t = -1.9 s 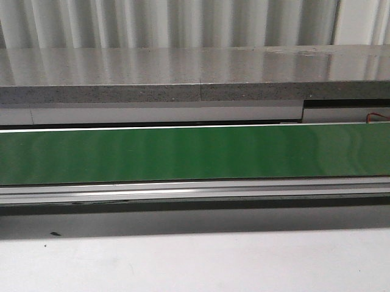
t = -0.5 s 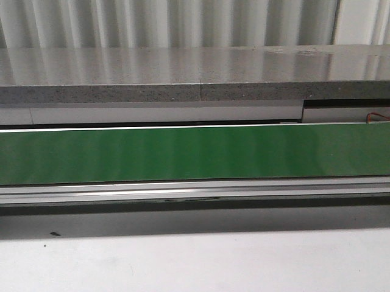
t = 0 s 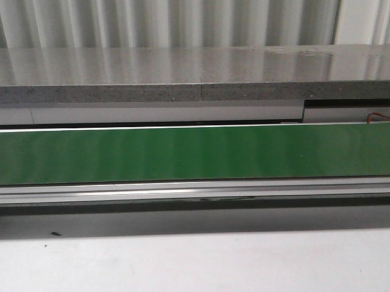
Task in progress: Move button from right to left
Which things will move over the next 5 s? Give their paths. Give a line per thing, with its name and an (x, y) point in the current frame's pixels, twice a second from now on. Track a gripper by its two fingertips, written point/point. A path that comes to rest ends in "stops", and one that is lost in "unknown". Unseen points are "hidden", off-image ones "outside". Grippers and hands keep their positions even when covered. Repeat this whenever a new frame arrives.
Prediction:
yellow push button with blue base: hidden hidden hidden hidden hidden hidden hidden hidden hidden (385, 131) (363, 133)

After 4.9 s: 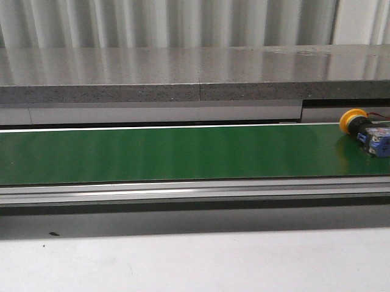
yellow push button with blue base: (368, 133) (344, 134) (316, 135) (287, 136) (259, 136) (232, 137) (205, 137) (176, 138) (148, 139) (124, 140) (103, 113)
robot's left gripper: outside outside outside outside outside outside outside (5, 100)/(47, 91) (109, 131)/(150, 122) (115, 169)/(153, 161) (117, 142)/(140, 138)

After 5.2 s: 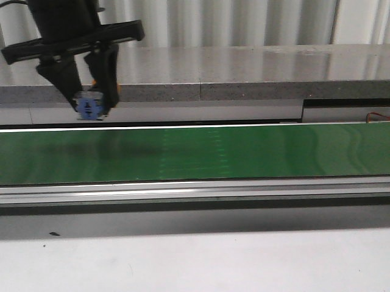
yellow push button with blue base: (95, 99) (1, 90) hidden hidden hidden hidden hidden hidden hidden hidden hidden
robot's left gripper: (89, 124)/(112, 121) outside/(3, 118) outside outside outside outside outside outside outside outside outside

